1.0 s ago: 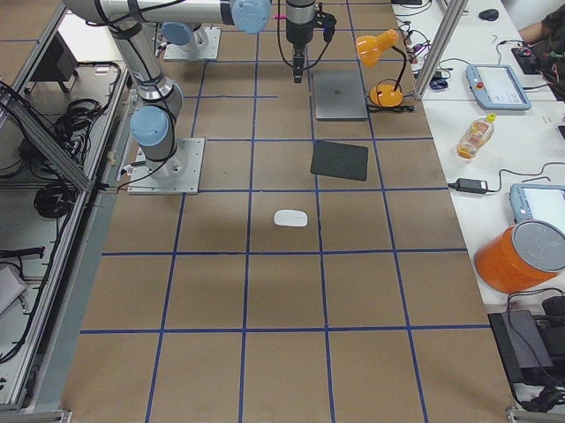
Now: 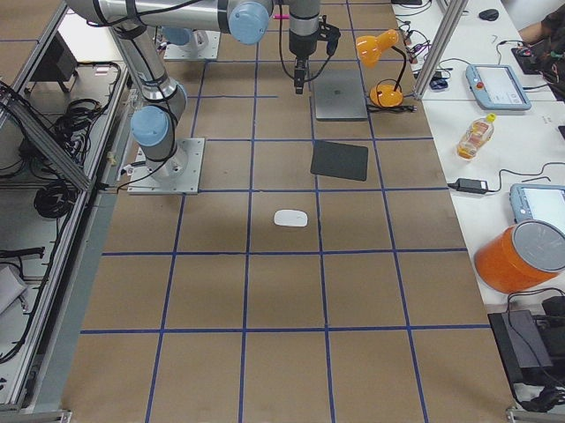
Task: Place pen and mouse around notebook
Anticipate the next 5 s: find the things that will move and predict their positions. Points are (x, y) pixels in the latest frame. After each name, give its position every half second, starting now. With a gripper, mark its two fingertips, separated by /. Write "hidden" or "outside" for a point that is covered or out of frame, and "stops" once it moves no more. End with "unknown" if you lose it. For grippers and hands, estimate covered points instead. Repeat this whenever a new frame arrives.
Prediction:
white computer mouse: (290, 218) (290, 218) (290, 218) (290, 218) (290, 218) (290, 218) (290, 218) (290, 218) (291, 219) (292, 220) (312, 204)
pink pen: (286, 17) (286, 17) (286, 17) (286, 17) (286, 17) (286, 17) (286, 17) (286, 18) (288, 19) (291, 21) (290, 44)
right gripper: (299, 93)/(299, 88) (294, 151)/(294, 144) (296, 181)/(297, 174) (299, 209)/(299, 200) (300, 226)/(300, 216) (296, 230)/(296, 217) (294, 232)/(294, 218) (292, 233)/(292, 218) (292, 232)/(293, 217) (293, 231)/(294, 217) (313, 213)/(313, 200)
left gripper: outside outside outside outside outside (284, 19)/(284, 14) (284, 20)/(284, 15) (284, 20)/(284, 16) (286, 22)/(286, 17) (289, 24)/(288, 19) (286, 45)/(291, 46)

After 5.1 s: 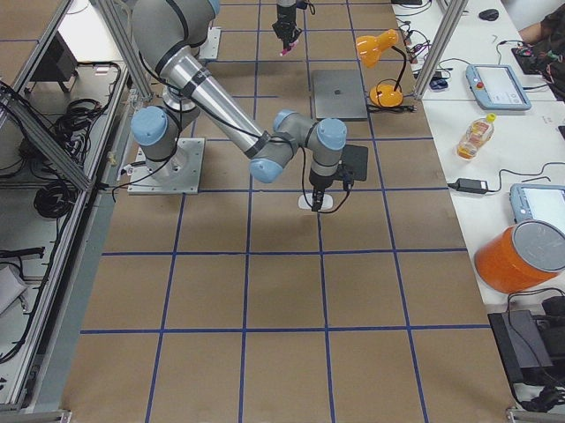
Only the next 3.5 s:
white computer mouse: (315, 202) (325, 187) (336, 173) (346, 158) stops
pink pen: (290, 48) hidden hidden hidden (286, 97) stops
right gripper: (316, 211)/(316, 197) (327, 195)/(327, 182) (337, 180)/(337, 168) (348, 164)/(348, 153) (350, 146)/(351, 136) (333, 125)/(333, 117) (313, 104)/(313, 97) (296, 85)/(296, 81)
left gripper: (286, 48)/(291, 49) (286, 62)/(292, 63) (285, 76)/(294, 76) (285, 90)/(295, 90) (285, 64)/(307, 65) outside outside outside

